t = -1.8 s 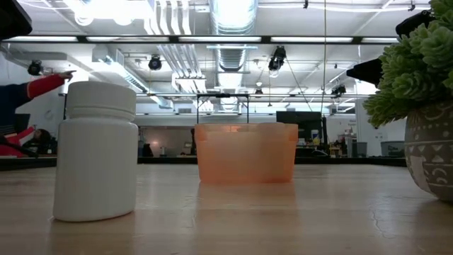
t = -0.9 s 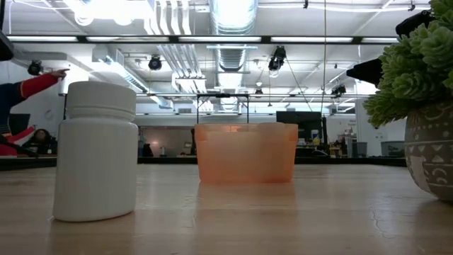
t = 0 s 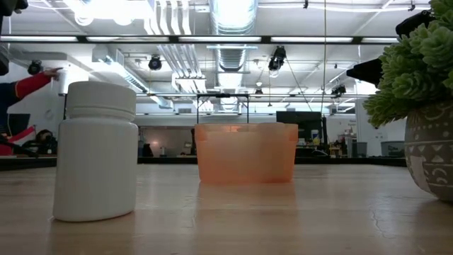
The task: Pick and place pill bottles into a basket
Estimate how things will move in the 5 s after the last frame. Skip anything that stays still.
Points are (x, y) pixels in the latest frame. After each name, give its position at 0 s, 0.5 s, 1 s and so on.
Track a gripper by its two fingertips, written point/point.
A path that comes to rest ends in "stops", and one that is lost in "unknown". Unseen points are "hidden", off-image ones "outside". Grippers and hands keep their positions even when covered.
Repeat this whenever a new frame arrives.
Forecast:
white pill bottle: hidden hidden hidden (45, 67) (125, 62) (176, 73) (229, 82) (229, 107) (224, 129) (224, 139) hidden
robot's left gripper: outside outside outside (64, 61)/(38, 46) (142, 50)/(130, 40) (180, 66)/(172, 60) (230, 74)/(224, 71) (232, 93)/(227, 91) (226, 115)/(221, 115) (226, 122)/(222, 122) (221, 138)/(216, 139)

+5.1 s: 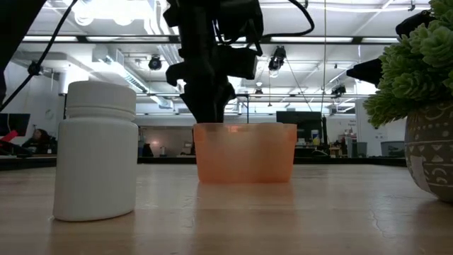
robot's left gripper: (220, 139)/(216, 140) (225, 141)/(218, 143) (228, 127)/(223, 128) (233, 107)/(227, 105) (243, 89)/(235, 81) (240, 73)/(225, 59) (230, 52)/(206, 31) (213, 62)/(183, 41) (159, 26)/outside (135, 68)/(78, 38) (134, 75)/(79, 45)

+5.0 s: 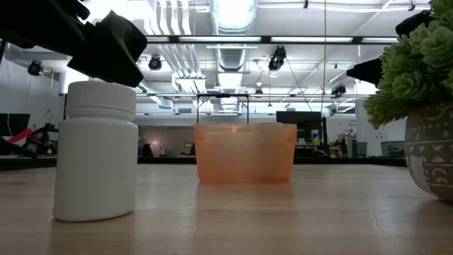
white pill bottle: (97, 152) (97, 152) (97, 152) (97, 152) (97, 152) (101, 151) (136, 120) (182, 62) (202, 77) (222, 93) (223, 109)
robot's left gripper: (134, 75)/(79, 45) (138, 76)/(88, 48) (141, 76)/(66, 32) (144, 135)/(49, 118) (146, 118)/(60, 93) (141, 122)/(100, 112) (172, 90)/(149, 77) (199, 32)/(190, 19) (225, 43)/(222, 36) (231, 71)/(231, 67) (233, 90)/(233, 87)

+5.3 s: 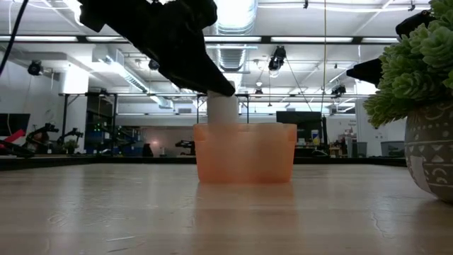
white pill bottle: (222, 111) (224, 135) (223, 144) hidden hidden hidden hidden hidden hidden hidden hidden
robot's left gripper: (232, 92)/(233, 89) (234, 113)/(235, 112) (235, 120)/(236, 119) (233, 128)/(234, 127) (232, 128)/(234, 128) (236, 122)/(238, 121) (237, 112)/(239, 109) (237, 96)/(239, 90) (222, 60)/(209, 45) (171, 56)/(162, 45) (146, 48)/(137, 37)

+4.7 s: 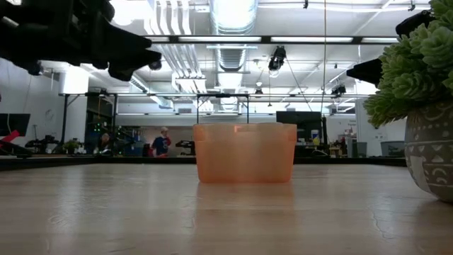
robot's left gripper: (160, 48)/(152, 38) (136, 38)/(127, 26) (108, 20)/(94, 5) (111, 31)/(97, 17) (118, 62)/(109, 52) (121, 72)/(112, 65) (122, 80)/(113, 73) stops

